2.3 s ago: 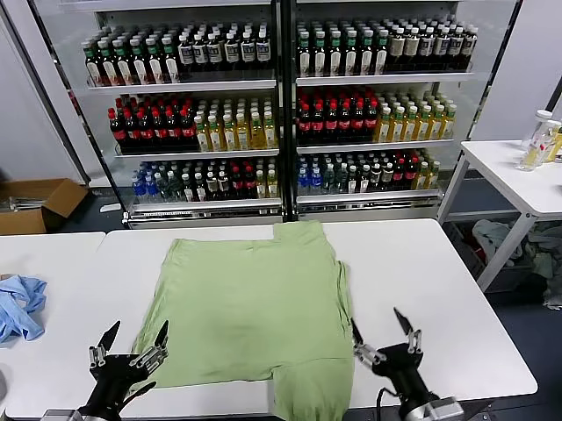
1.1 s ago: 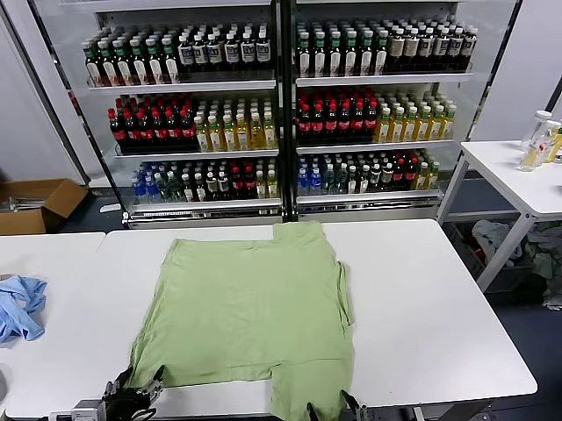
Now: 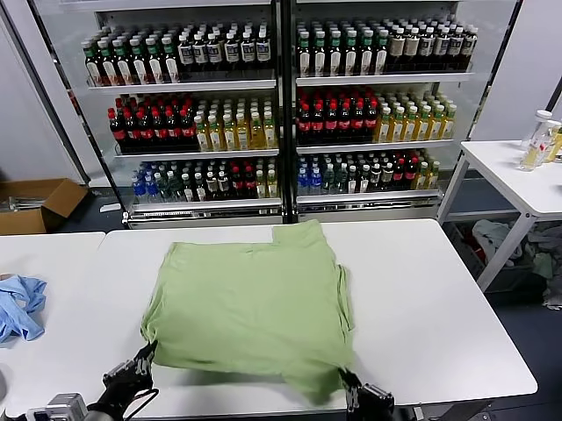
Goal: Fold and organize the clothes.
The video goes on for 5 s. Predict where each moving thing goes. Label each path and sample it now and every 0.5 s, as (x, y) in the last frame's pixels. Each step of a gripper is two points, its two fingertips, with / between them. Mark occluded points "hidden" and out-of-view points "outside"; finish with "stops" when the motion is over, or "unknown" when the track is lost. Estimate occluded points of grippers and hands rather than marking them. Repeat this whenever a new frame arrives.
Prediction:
light green polo shirt: (255, 309) (255, 294) (254, 288) (253, 287) (253, 287) (253, 287) (253, 288) (256, 298) (262, 316) (266, 329) (266, 332)
robot's left gripper: (155, 339)/(157, 339) (163, 316)/(165, 316) (165, 310)/(166, 310) (164, 309)/(166, 309) (147, 316)/(167, 313) (144, 316)/(169, 313) (159, 316)/(166, 315) (165, 326)/(167, 326) (165, 346)/(167, 345) (155, 364)/(166, 364) (138, 333)/(173, 334)
robot's right gripper: (345, 357)/(343, 358) (347, 322)/(345, 322) (347, 299)/(345, 300) (343, 297)/(339, 300) (356, 304)/(333, 313) (356, 323)/(327, 330) (347, 328)/(337, 330) (350, 339)/(347, 339) (363, 371)/(360, 372) (382, 368)/(370, 372) (390, 324)/(357, 335)

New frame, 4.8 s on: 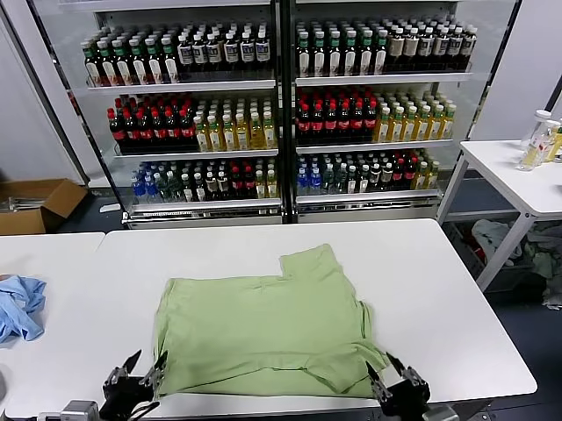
light green polo shirt: (266, 332) (266, 332) (266, 332) (266, 332) (265, 332) (265, 333) (265, 334) (266, 339) (265, 348) (263, 353) (263, 353)
robot's left gripper: (140, 349)/(167, 350) (145, 309)/(181, 311) (160, 285)/(193, 287) (161, 283)/(191, 284) (171, 288)/(188, 288) (183, 292)/(185, 292) (180, 285)/(182, 285) (174, 296)/(176, 296) (167, 316)/(169, 316) (167, 327)/(177, 328) (143, 328)/(177, 329)
robot's right gripper: (389, 344)/(364, 354) (378, 294)/(344, 304) (354, 262)/(325, 268) (341, 249)/(314, 254) (330, 258)/(318, 260) (323, 264)/(321, 265) (331, 253)/(329, 254) (343, 269)/(341, 270) (347, 313)/(345, 314) (354, 331)/(342, 335) (367, 338)/(334, 350)

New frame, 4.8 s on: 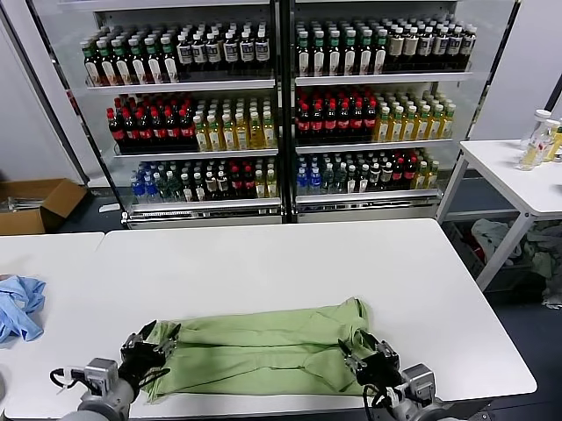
light green polo shirt: (263, 353) (263, 353) (240, 350) (218, 347) (186, 343) (183, 340) (207, 339) (215, 342) stops
robot's left gripper: (154, 323)/(179, 326) (145, 340)/(179, 339) (160, 352)/(171, 351) (151, 348)/(153, 348) (78, 321)/(80, 320) (108, 295)/(110, 294) (183, 300)/(184, 299) (231, 318)/(236, 315) (205, 320)/(226, 311) (161, 326)/(191, 319) (163, 334)/(192, 327)
robot's right gripper: (363, 335)/(338, 344) (367, 341)/(332, 354) (367, 340)/(332, 354) (369, 332)/(334, 345) (368, 325)/(333, 339) (368, 321)/(333, 335) (368, 319)/(333, 333) (368, 315)/(333, 329) (366, 313)/(331, 327) (368, 316)/(333, 329) (371, 316)/(336, 330)

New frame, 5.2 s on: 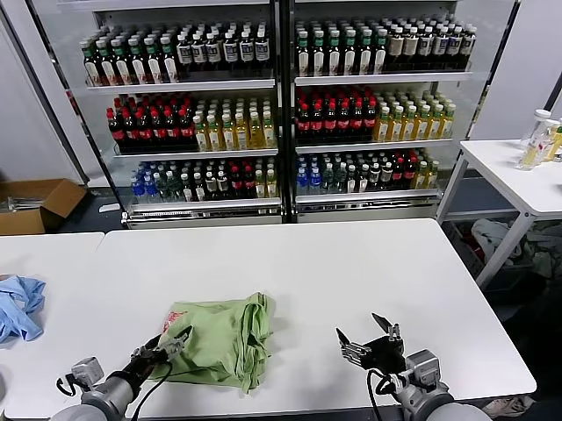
light green polo shirt: (215, 343) (214, 343) (200, 340) (130, 324) (117, 318) (163, 324) (209, 330) (235, 329) (241, 331) (256, 338) (263, 327)
robot's left gripper: (166, 336)/(192, 328) (176, 335)/(184, 329) (171, 330)/(172, 329) (90, 293)/(91, 292) (106, 289)/(108, 288) (202, 310)/(204, 310) (261, 328)/(268, 328) (257, 312)/(283, 313) (241, 308)/(272, 308) (208, 301)/(238, 298) (171, 299)/(203, 295)
robot's right gripper: (373, 317)/(338, 330) (377, 320)/(341, 333) (379, 323)/(343, 335) (377, 320)/(340, 333) (373, 323)/(336, 336) (377, 323)/(340, 336) (378, 322)/(341, 335) (360, 313)/(325, 325) (330, 307)/(297, 318) (322, 314)/(290, 321) (309, 322)/(289, 325)

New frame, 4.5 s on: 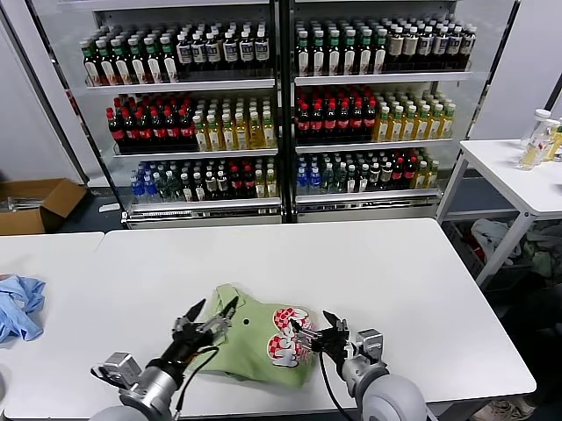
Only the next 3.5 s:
light green polo shirt: (256, 338) (263, 327) (271, 317) (278, 309) (283, 307) stops
robot's left gripper: (208, 301)/(238, 298) (171, 299)/(203, 295) (156, 297)/(189, 293) (151, 299)/(185, 296) (149, 298)/(185, 297) (150, 299)/(188, 299) (149, 301)/(188, 302) unknown
robot's right gripper: (322, 314)/(290, 321) (309, 322)/(289, 325) (303, 301)/(300, 301) (321, 272)/(318, 273) (352, 264)/(330, 270) (387, 282)/(350, 289) (404, 285)/(364, 291) unknown

